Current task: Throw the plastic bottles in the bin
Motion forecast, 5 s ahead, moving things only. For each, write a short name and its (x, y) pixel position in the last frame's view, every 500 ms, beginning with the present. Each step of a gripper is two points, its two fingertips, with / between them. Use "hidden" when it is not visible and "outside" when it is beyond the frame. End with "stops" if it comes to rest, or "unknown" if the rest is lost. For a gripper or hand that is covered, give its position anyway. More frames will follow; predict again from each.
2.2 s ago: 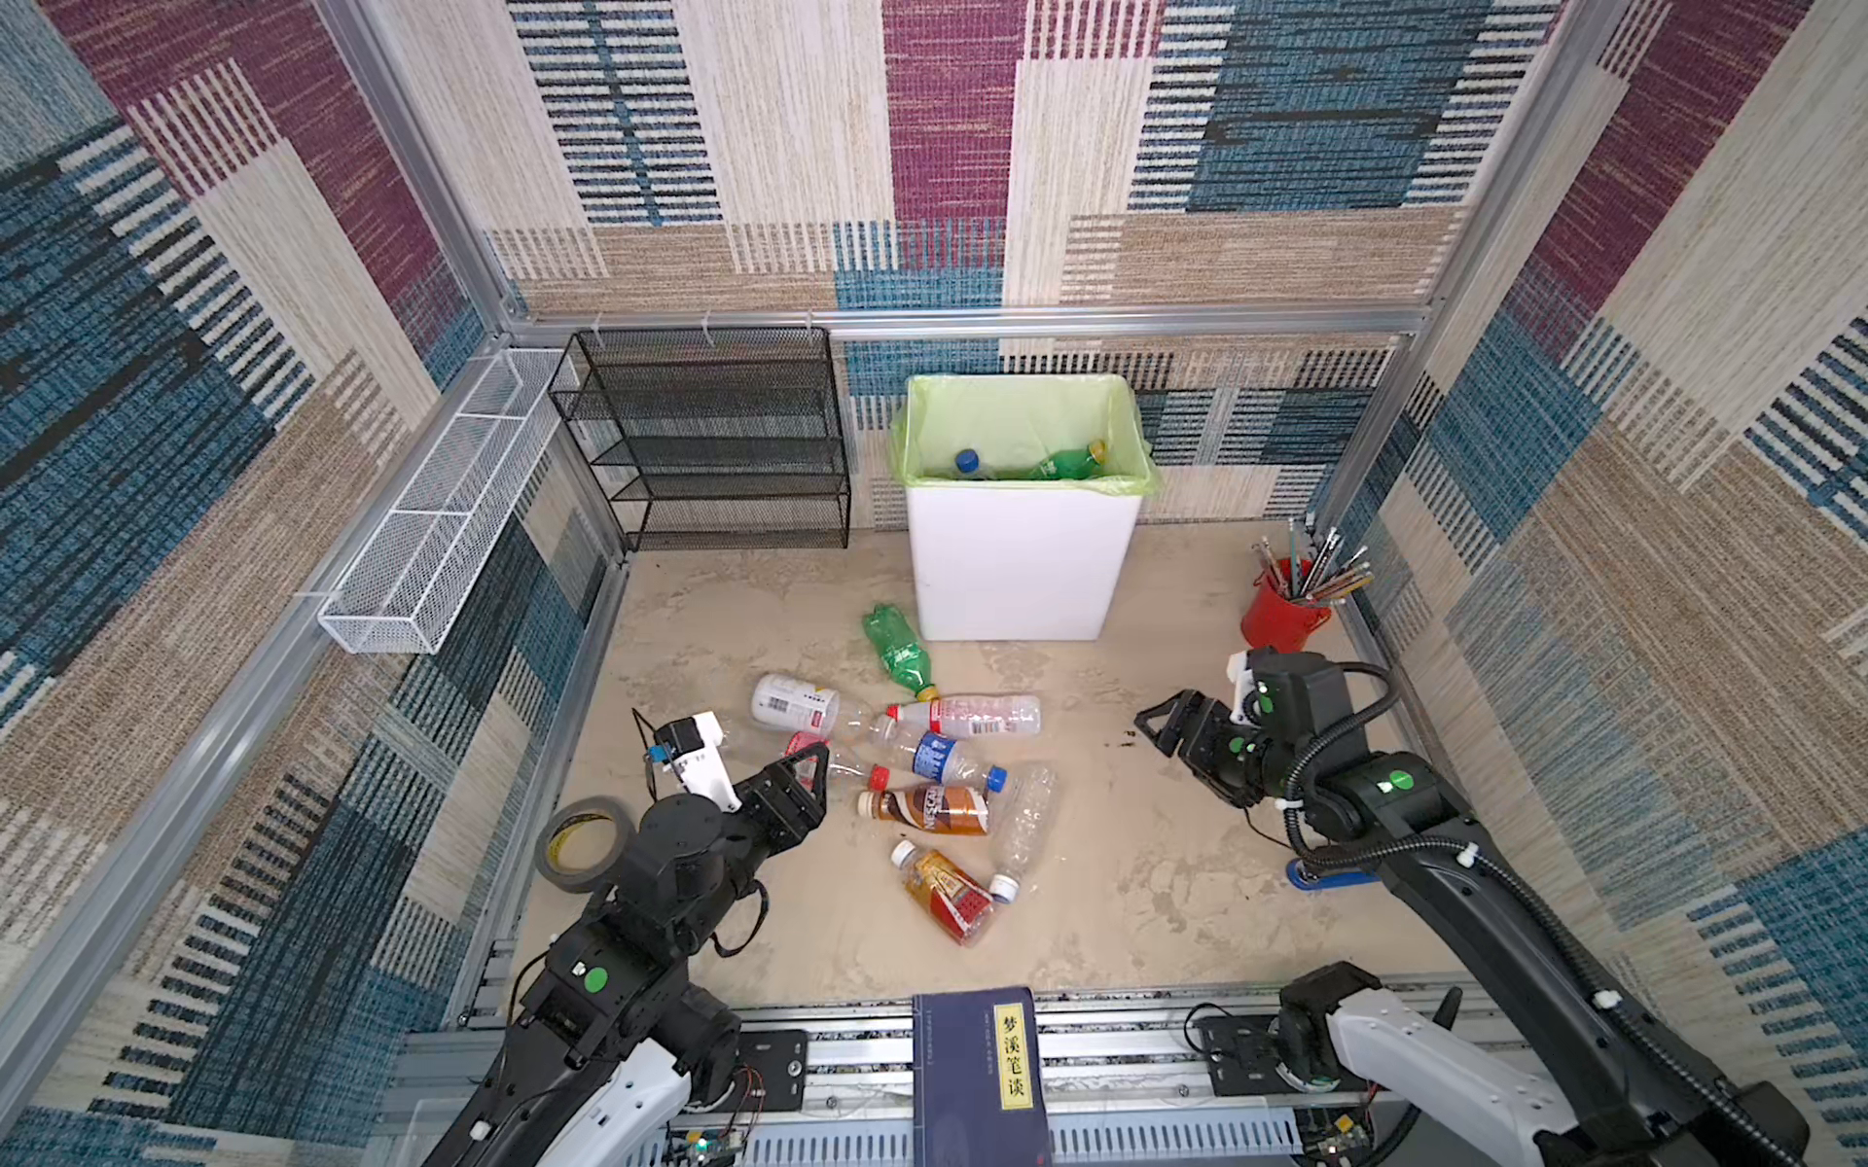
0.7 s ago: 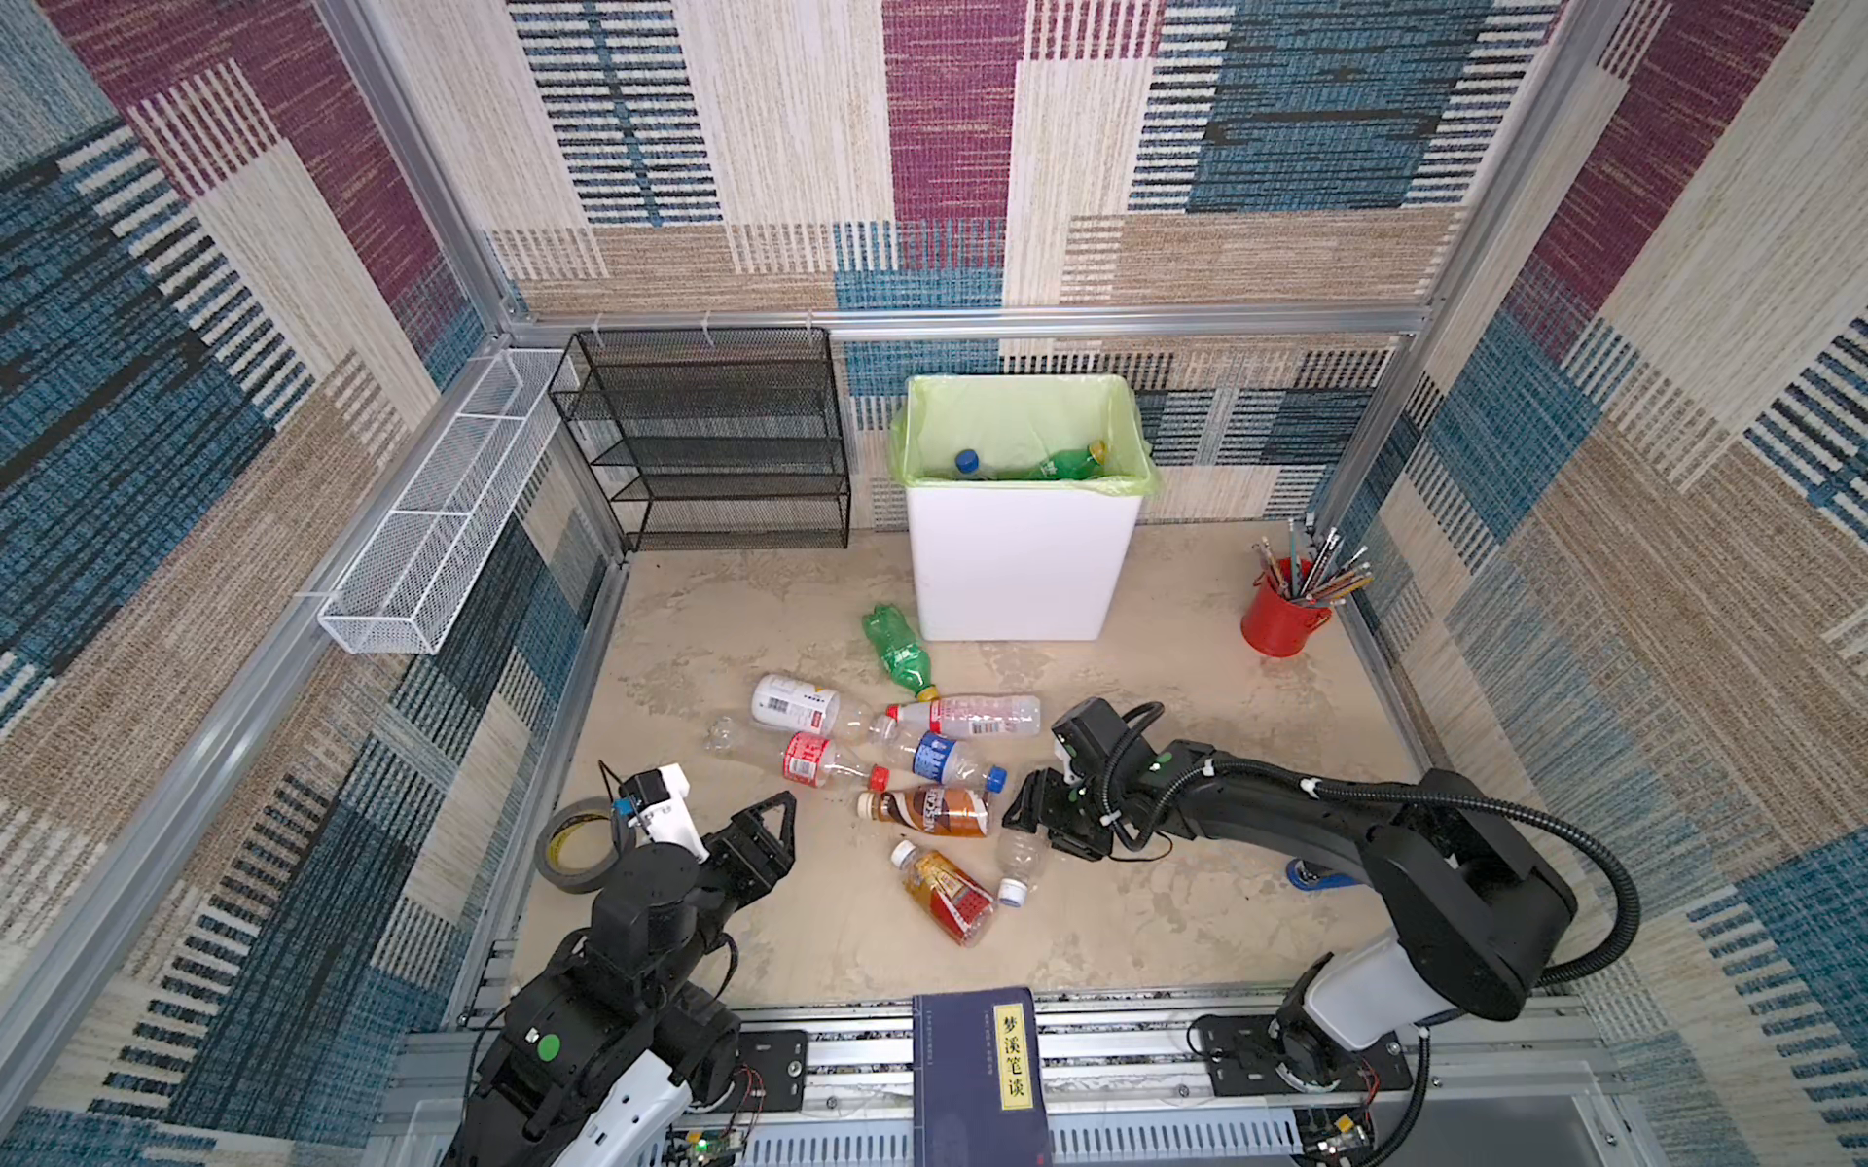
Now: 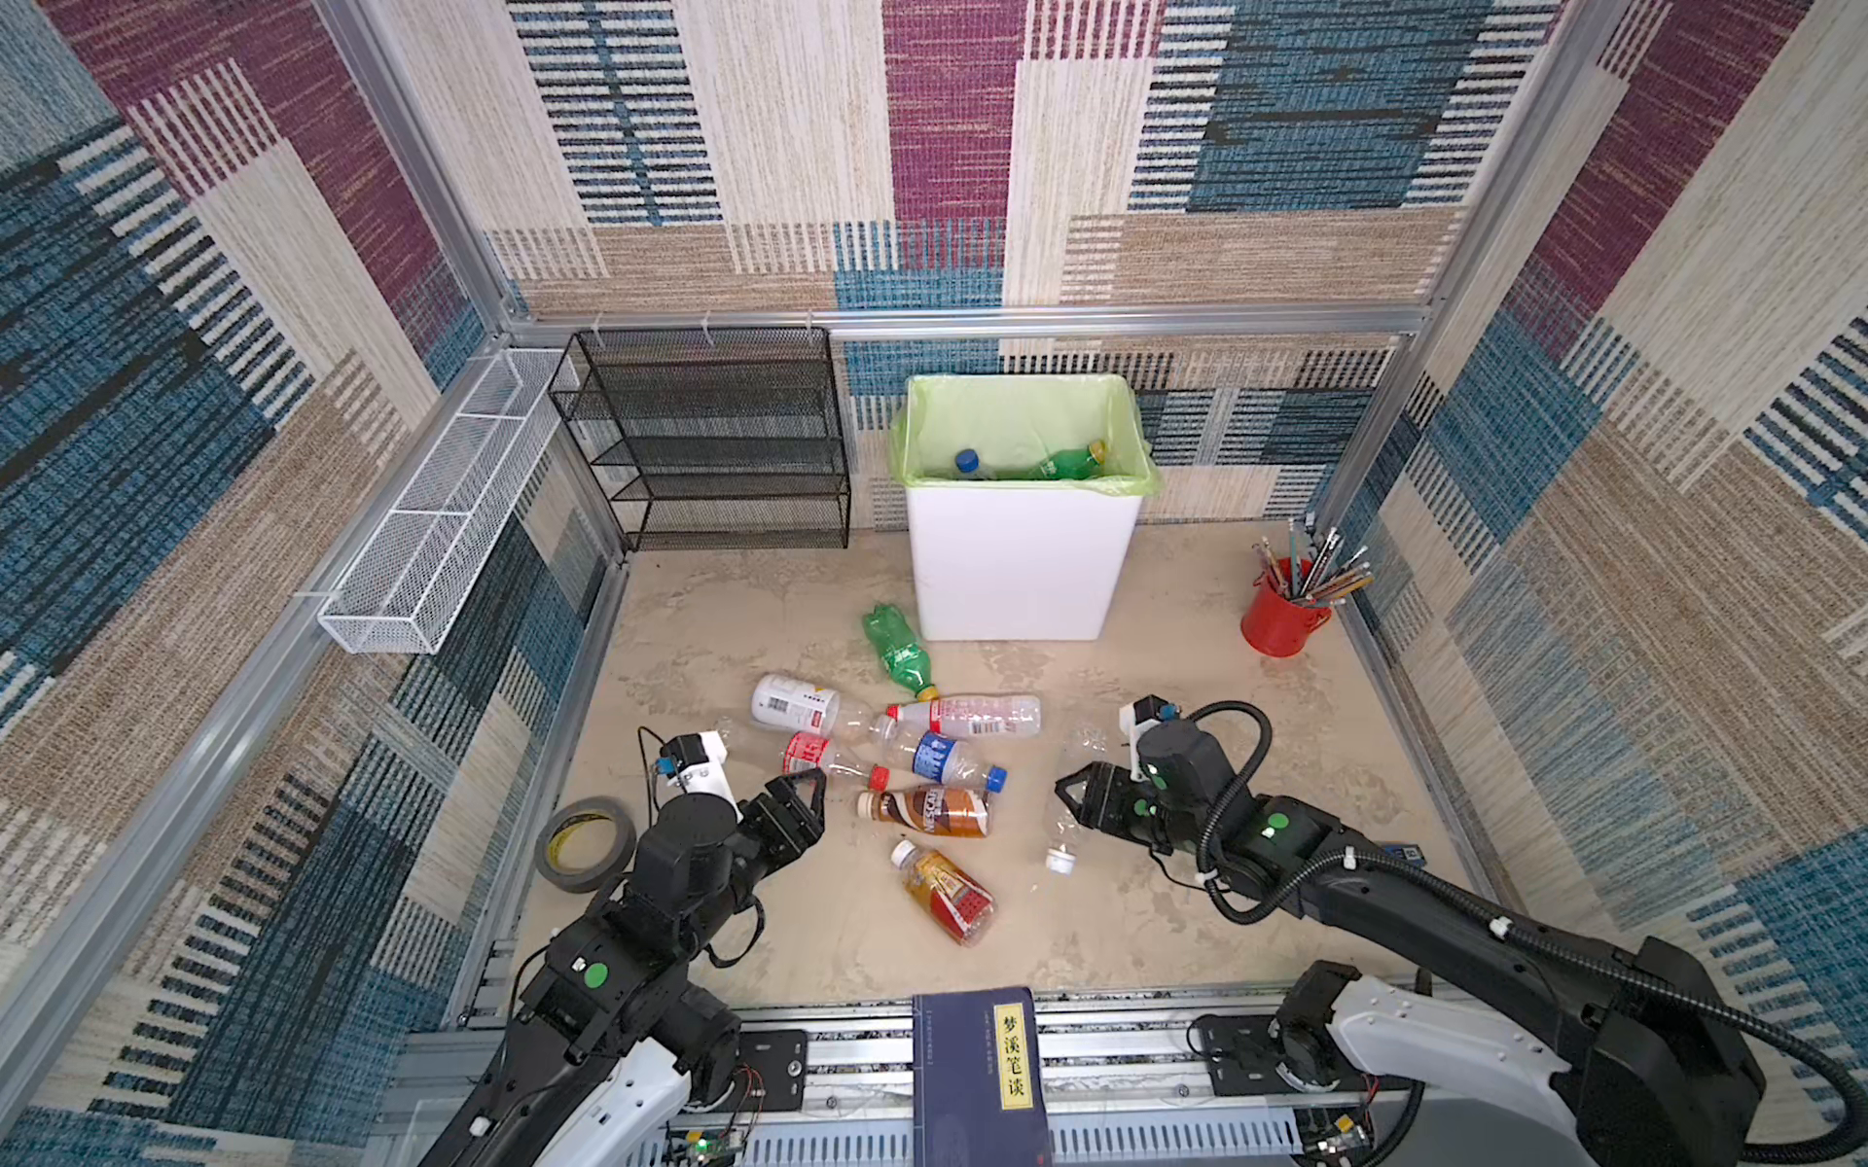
clear bottle with white cap: (1077, 799) (1112, 796) (1165, 802) (1194, 759) (1144, 592) (998, 458) stops
left gripper: (817, 770)/(823, 776) (838, 753)/(844, 759) (849, 747)/(855, 753) (855, 735)/(864, 741) (847, 722)/(856, 730) (838, 712)/(846, 718) (836, 718)/(844, 724) (819, 733)/(830, 742) (800, 739)/(794, 786) (785, 724)/(763, 807) (780, 701)/(754, 794)
right gripper: (1057, 782)/(1094, 808) (1094, 788)/(1130, 808) (1144, 791)/(1176, 817) (1170, 747)/(1203, 782) (1129, 568)/(1157, 599) (1039, 333)/(1033, 385) (1118, 520)/(1121, 566) (1110, 691)/(1124, 719) (1071, 759)/(1093, 777) (1059, 757)/(1084, 775) (1057, 753)/(1083, 770)

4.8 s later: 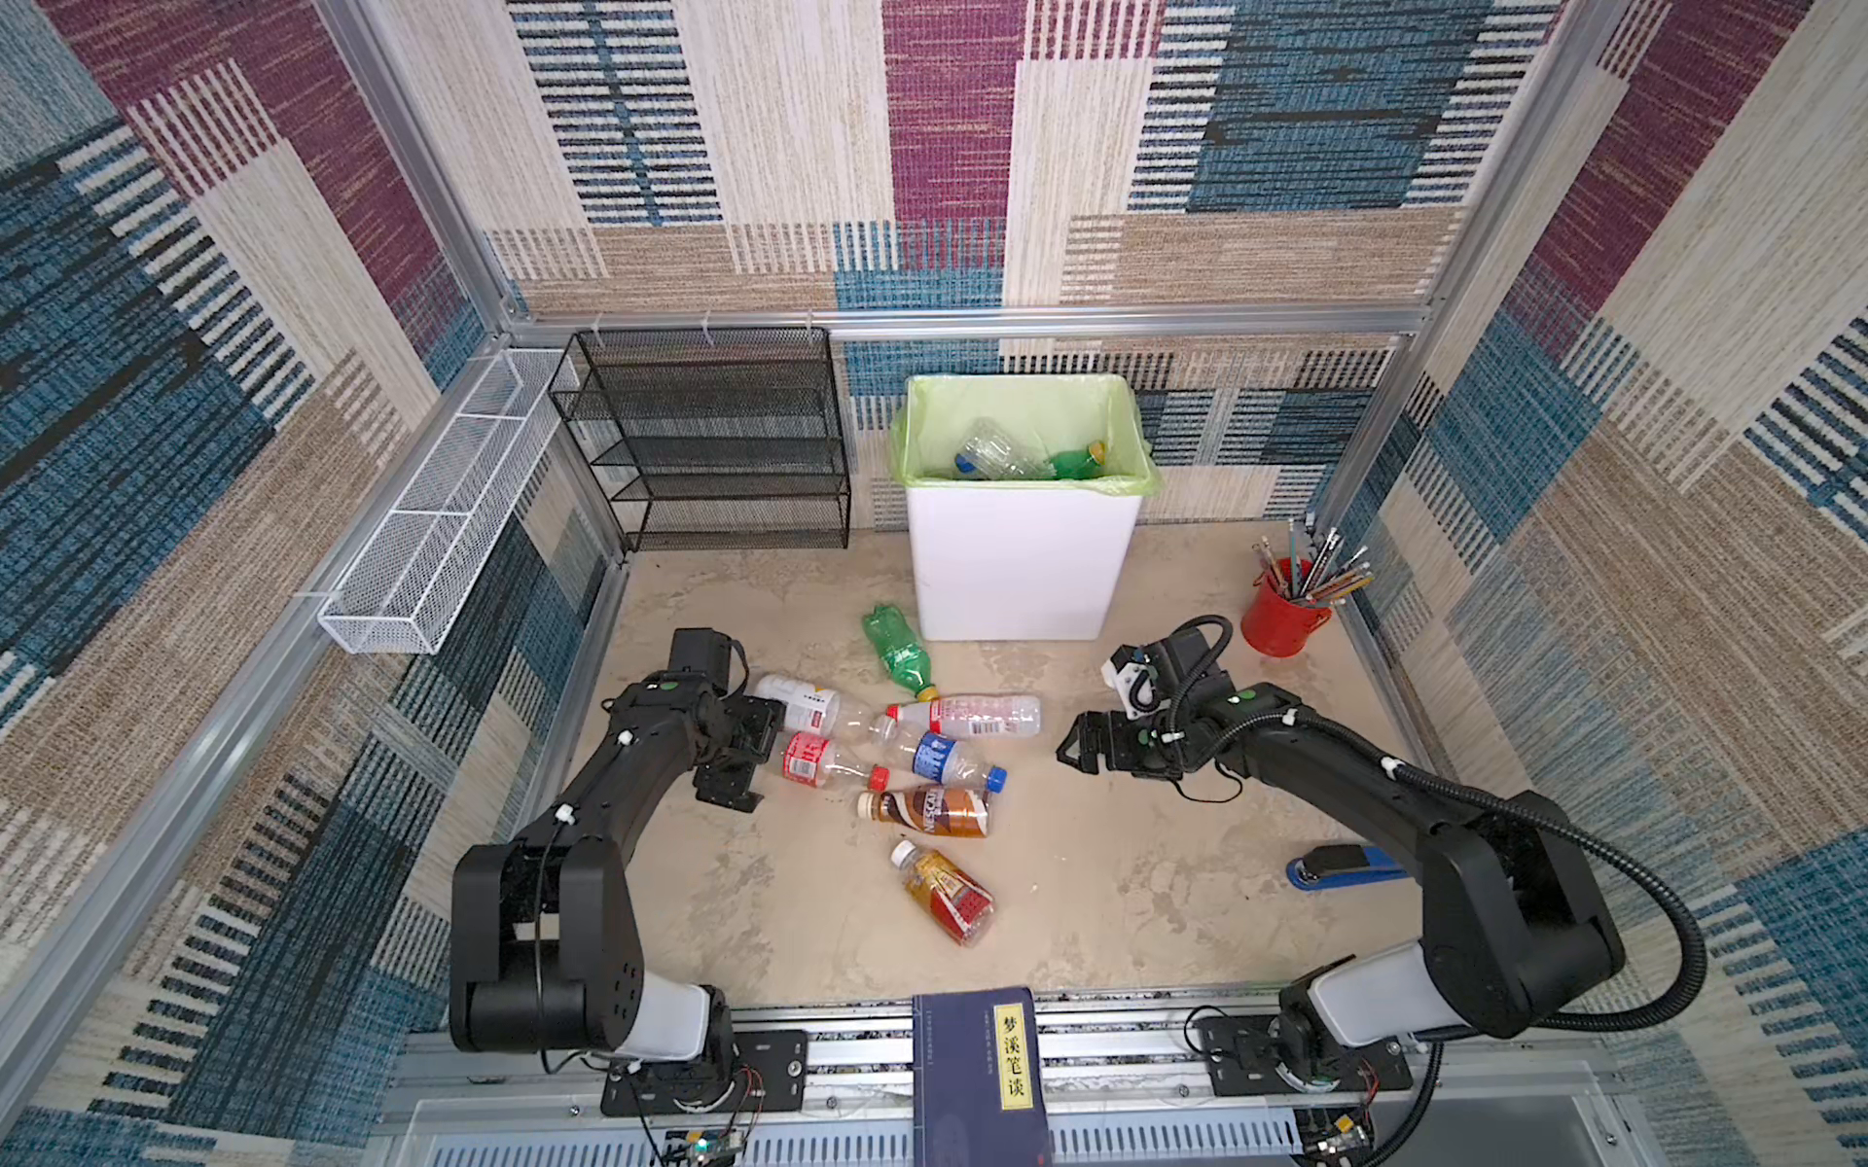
large cola bottle with red label: (797, 756) (797, 756) (799, 758) (800, 760) (794, 775) (795, 761) (811, 699) (833, 644) (854, 521) (948, 580) (1150, 937)
left gripper: (776, 709)/(750, 805) (785, 689)/(759, 776) (787, 701)/(759, 781) (785, 708)/(754, 780) (782, 726)/(747, 791) (784, 716)/(749, 771) (792, 658)/(806, 673) (815, 617)/(844, 618) (834, 470)/(864, 465) (864, 316)/(906, 313) (914, 193)/(981, 204)
right gripper: (1057, 753)/(1083, 770) (1057, 753)/(1083, 770) (1063, 761)/(1087, 777) (1069, 747)/(1092, 763) (1069, 740)/(1094, 760) (1068, 726)/(1092, 749) (1071, 700)/(1096, 730) (1076, 701)/(1102, 736) (1085, 686)/(1112, 728) stops

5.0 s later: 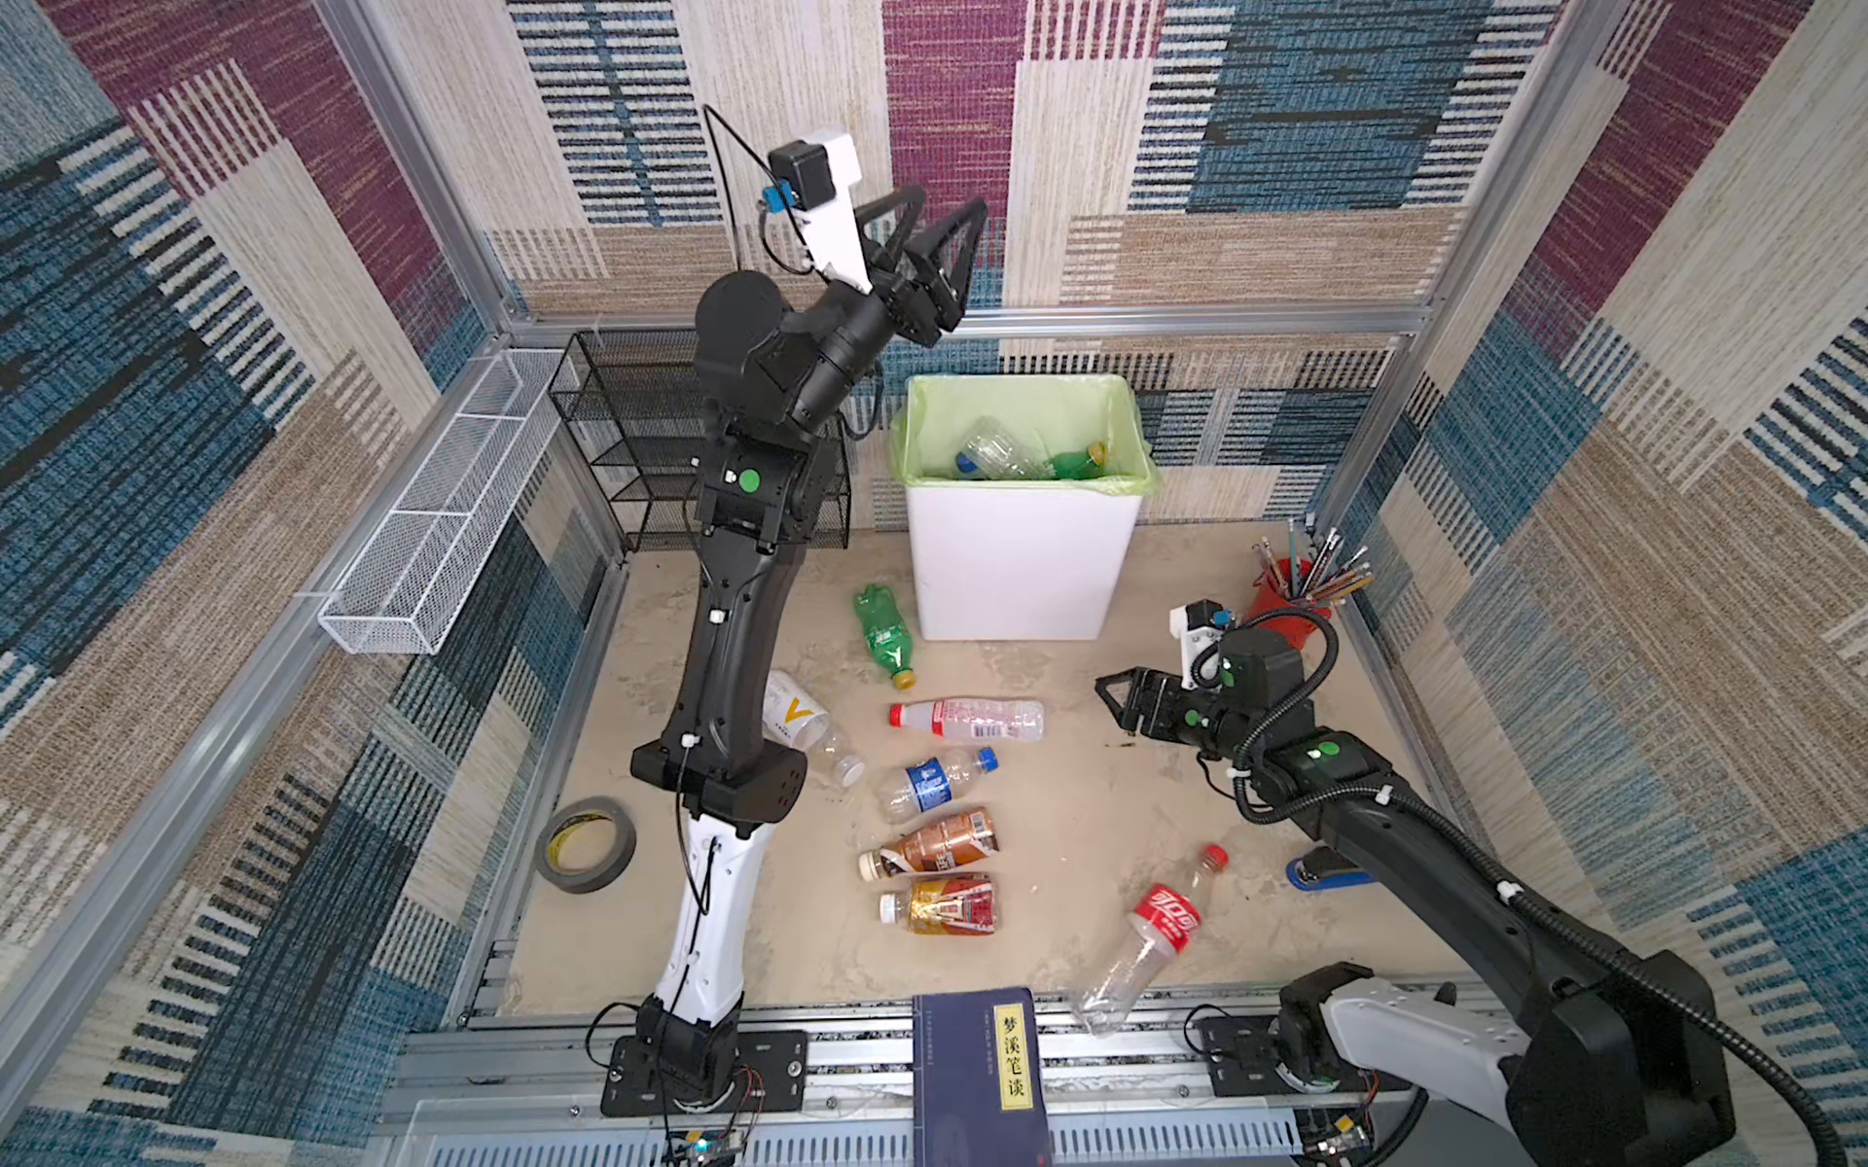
large cola bottle with red label: (1150, 937) (1223, 915) (1220, 883) (1220, 883) (1224, 882) (1228, 885) (1200, 821) (1165, 738) (1211, 612) (1167, 443) (1069, 386)
left gripper: (914, 193)/(981, 204) (948, 329)/(990, 339) (947, 415)/(968, 432) (908, 492)/(926, 518) (867, 550)/(884, 570) (856, 554)/(876, 574) (849, 566)/(870, 583) (841, 581)/(864, 592) (836, 588)/(861, 595) (831, 583)/(856, 586) (823, 583)/(846, 586)
right gripper: (1097, 683)/(1121, 726) (1116, 730)/(1137, 752) (1163, 766)/(1196, 802) (1192, 798)/(1242, 876) (1196, 832)/(1235, 921) (1201, 852)/(1232, 923) (1175, 799)/(1207, 852) (1141, 729)/(1176, 764) (1176, 605)/(1201, 652) (1154, 384)/(1165, 441) (1113, 318)/(1110, 381)

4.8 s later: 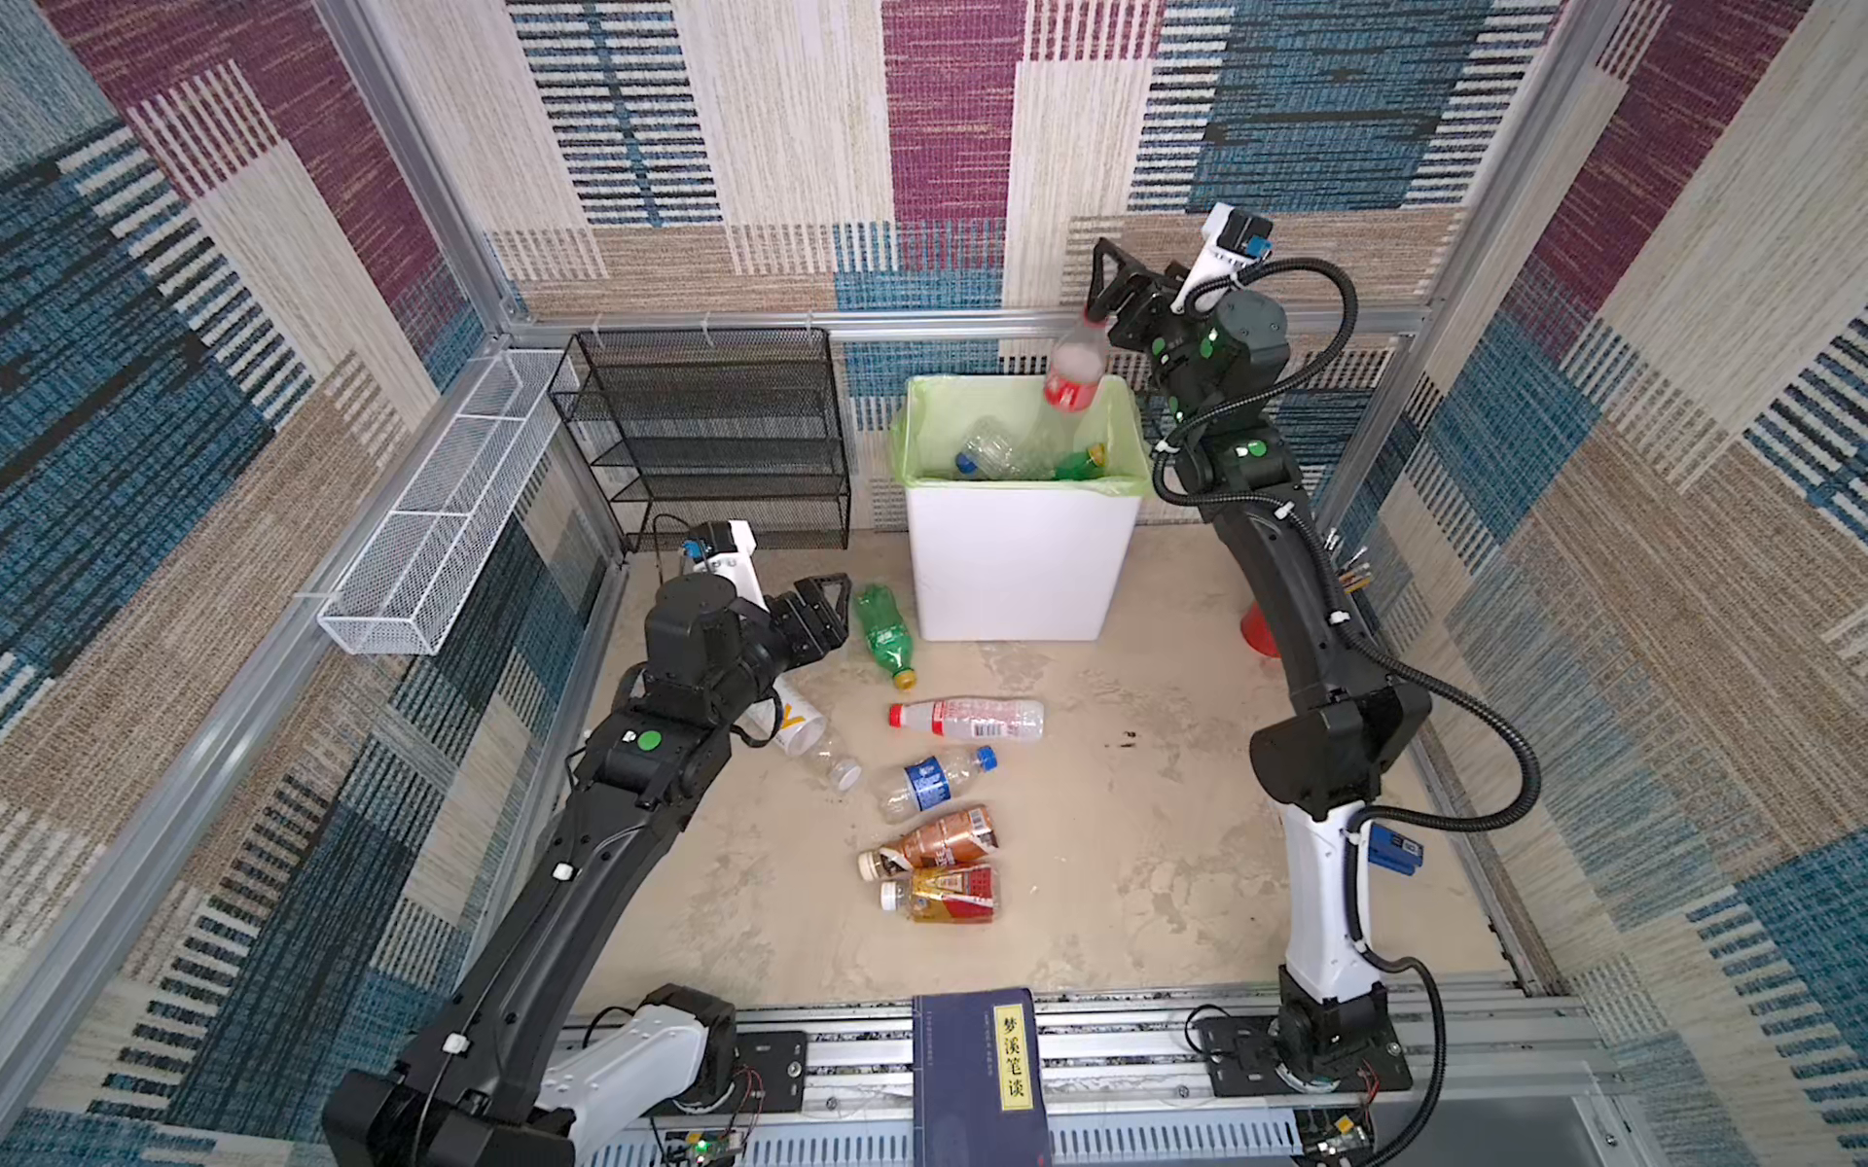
large cola bottle with red label: (1074, 376) (1061, 400) (1054, 414) stops
clear bottle with white and yellow label: (803, 732) (803, 732) (803, 732) (803, 732) (803, 732) (803, 732) (803, 732) (803, 732) (803, 732) (800, 744) (822, 678)
left gripper: (826, 578)/(849, 581) (819, 592)/(842, 595) (801, 631)/(825, 634) (783, 694)/(807, 701) (784, 731)/(806, 748) (782, 717)/(781, 755) (802, 685)/(748, 763) (803, 675)/(741, 753) (808, 683)/(750, 744) (799, 697)/(750, 756) (803, 660)/(806, 677)
right gripper: (1103, 242)/(1094, 309) (1129, 432)/(1133, 490) (1124, 614)/(1141, 658) (1071, 735)/(1096, 761) (1022, 772)/(1049, 790) (1031, 768)/(1058, 790) (1050, 782)/(1076, 810) (1059, 774)/(1084, 804) (1068, 770)/(1092, 796) (1066, 739)/(1092, 765) (1068, 715)/(1095, 741)

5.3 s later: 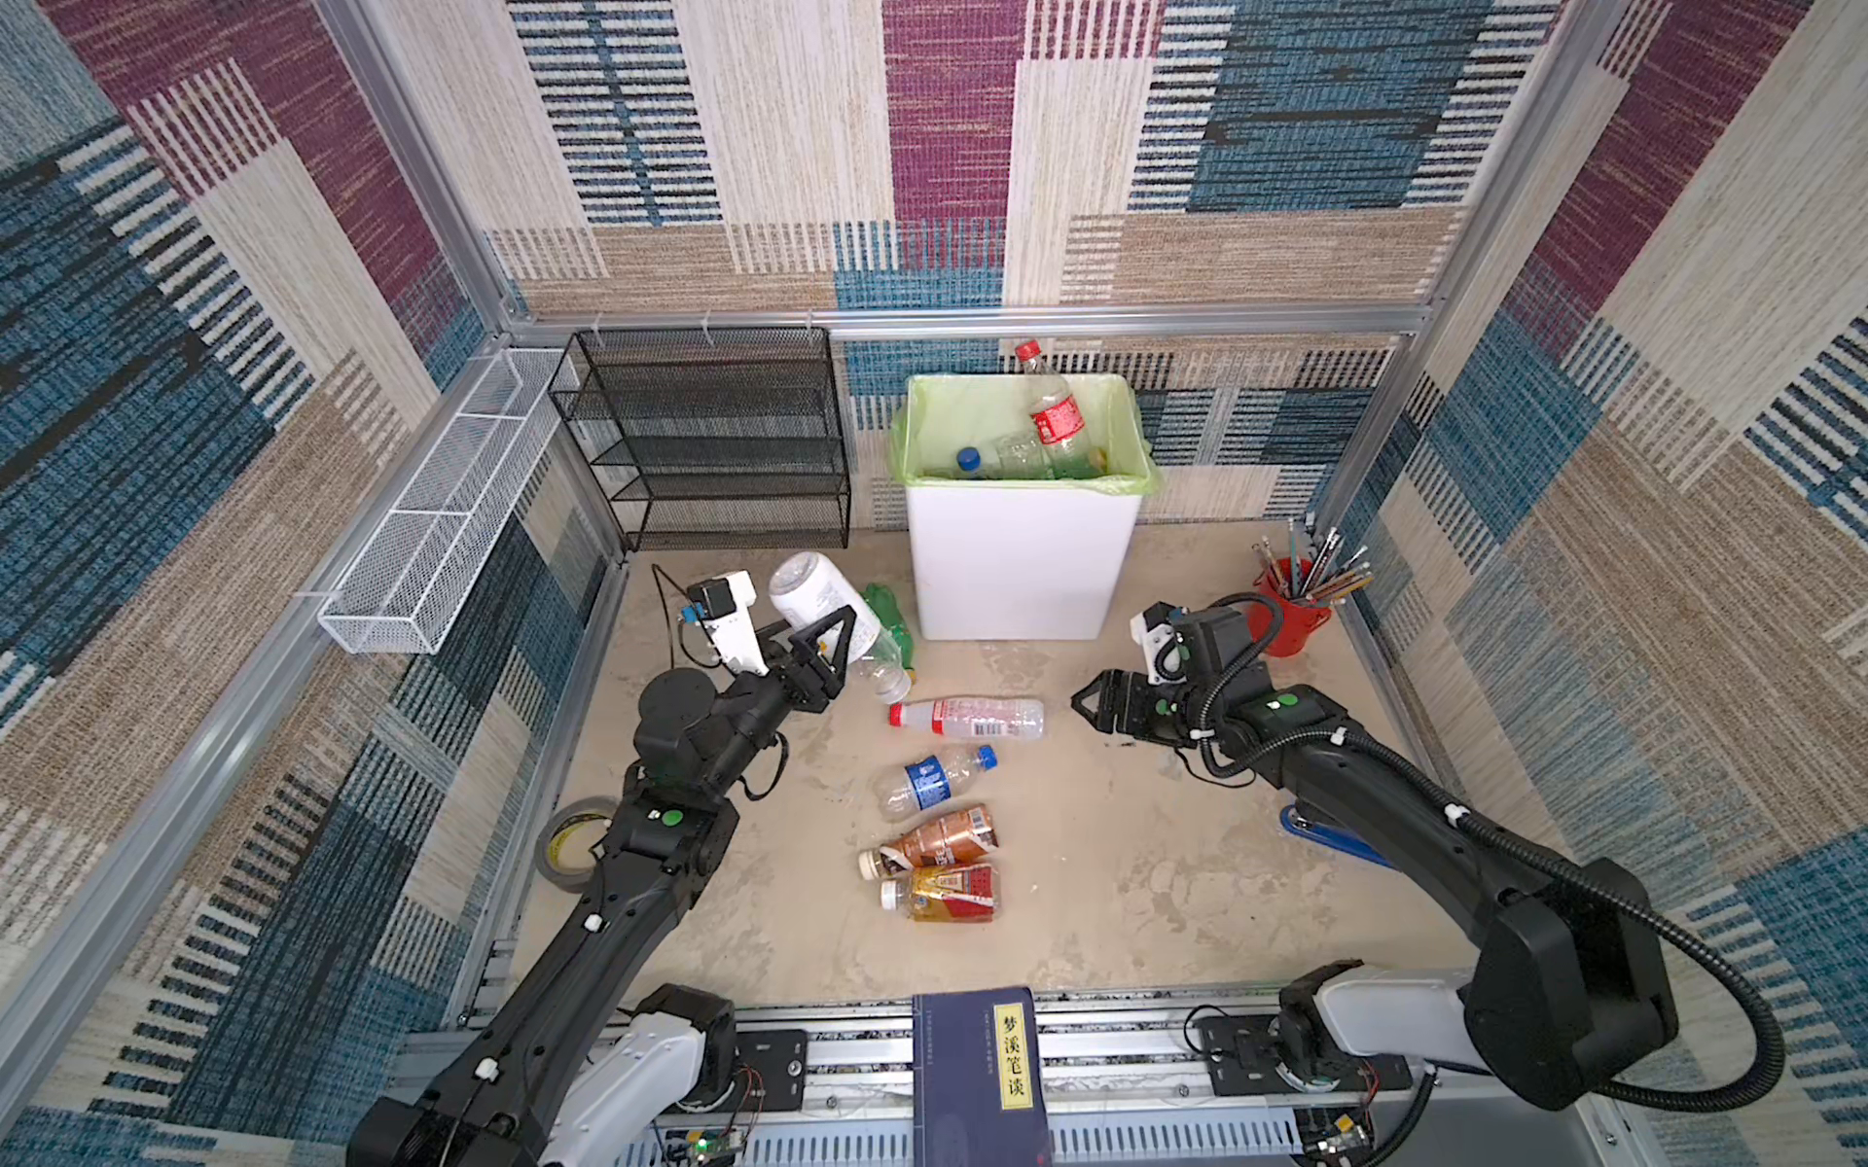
large cola bottle with red label: (1054, 414) (1054, 414) (1036, 429) (1022, 441) stops
clear bottle with white and yellow label: (841, 621) (922, 404) (969, 405) (969, 467) stops
left gripper: (808, 627)/(852, 610) (860, 333)/(924, 329) (825, 254)/(910, 264) (793, 506)/(866, 502) (738, 665)/(803, 642) (794, 674)/(817, 668) (788, 691)/(800, 691) (762, 721)/(773, 724) (760, 725)/(772, 728) stops
right gripper: (1071, 700)/(1097, 726) (1078, 693)/(1104, 724) (1089, 698)/(1114, 730) (1094, 722)/(1120, 751) (1080, 744)/(1109, 767) (1039, 750)/(1071, 773) (1010, 694)/(1036, 724) (957, 692)/(983, 727) (950, 702)/(976, 736) (945, 712)/(971, 744) (972, 712)/(999, 742)

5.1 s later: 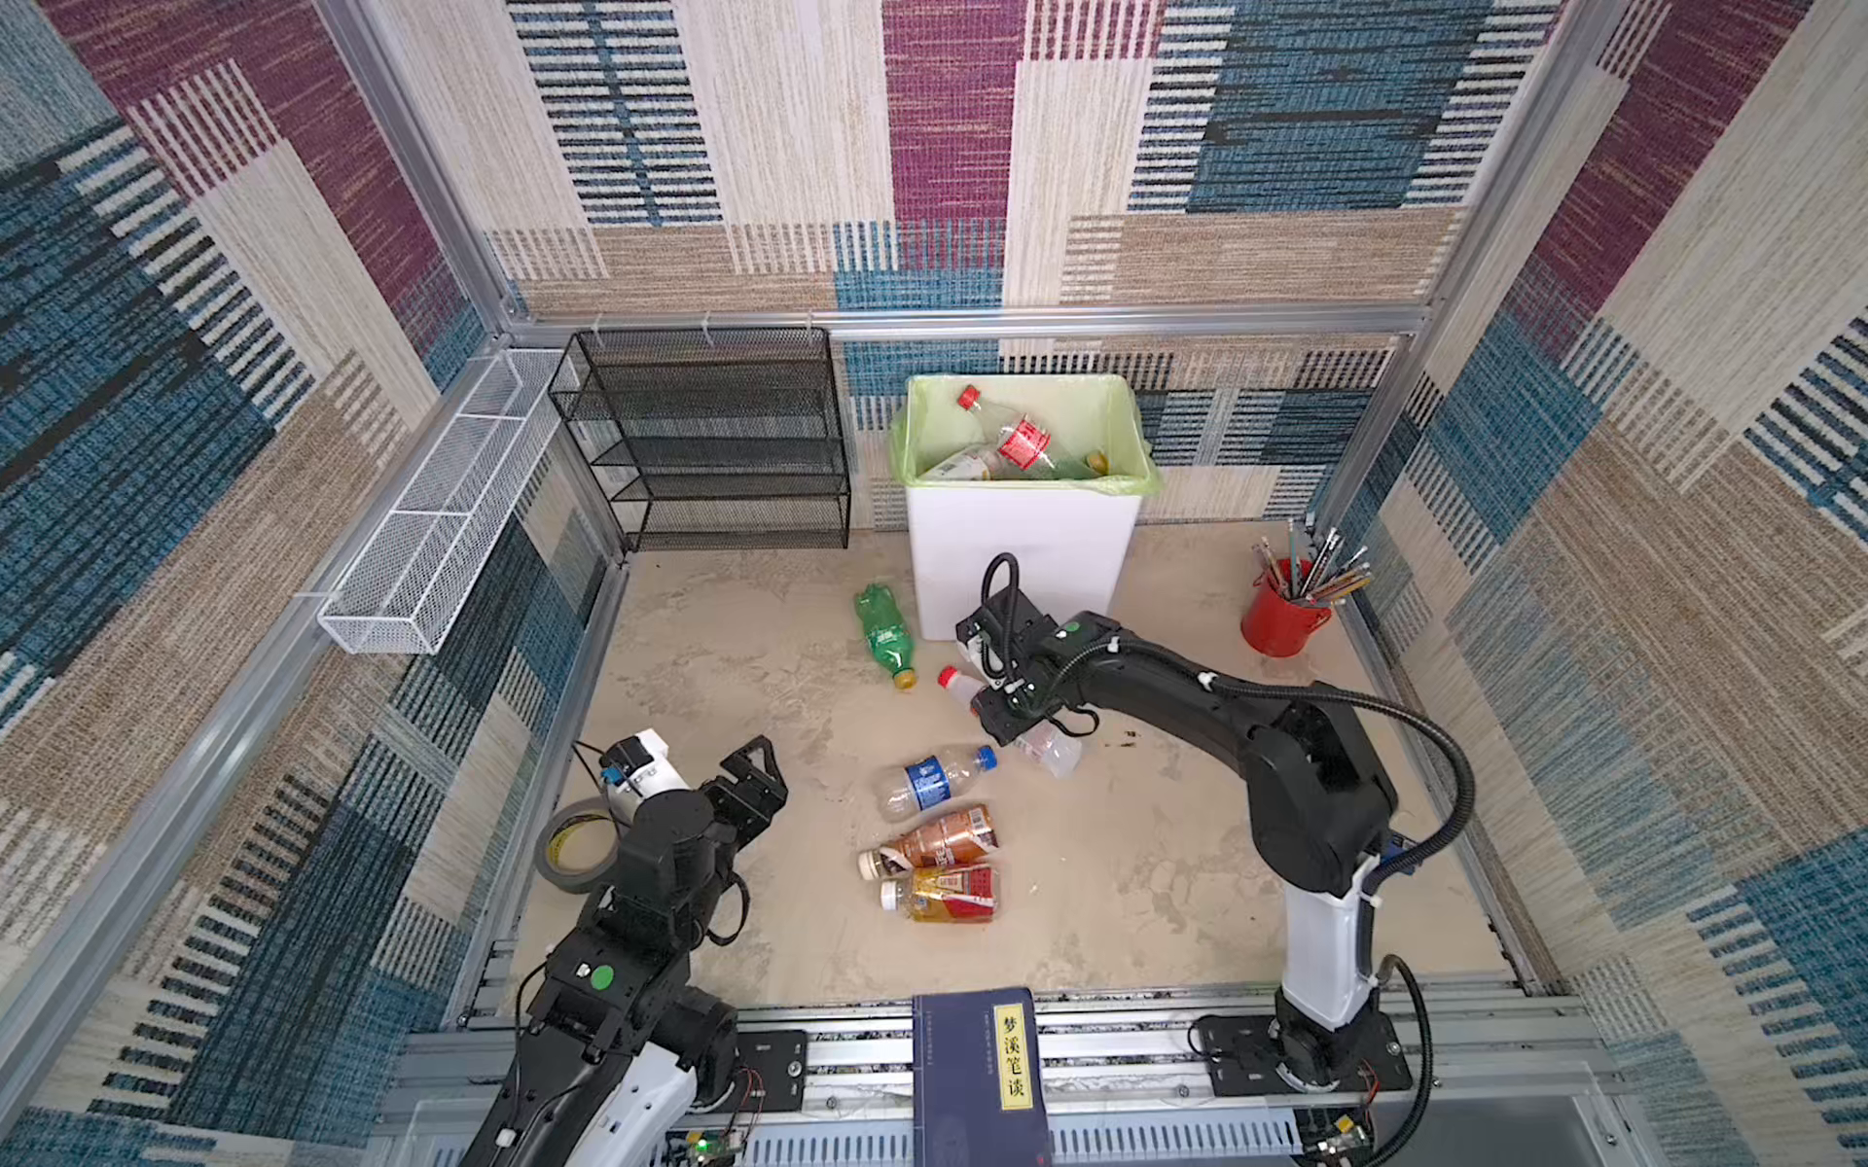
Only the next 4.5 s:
water bottle with red cap: (1010, 721) (1060, 732) (1124, 709) (1152, 611) (1096, 463) (1045, 444) (1036, 464) stops
left gripper: (759, 738)/(771, 741) (776, 726)/(788, 729) (794, 712)/(806, 715) (805, 694)/(817, 697) (799, 681)/(811, 684) (790, 683)/(802, 686) (793, 690)/(805, 693) (805, 700)/(818, 707) (837, 673)/(855, 693) (883, 616)/(878, 656)
right gripper: (978, 712)/(1004, 741) (1030, 729)/(1068, 756) (1100, 700)/(1135, 744) (1129, 602)/(1153, 659) (1061, 375)/(1071, 440) (1099, 271)/(1105, 352) (1130, 406)/(1142, 479) (1106, 601)/(1126, 647) (1084, 716)/(1108, 743) (1088, 737)/(1111, 761)

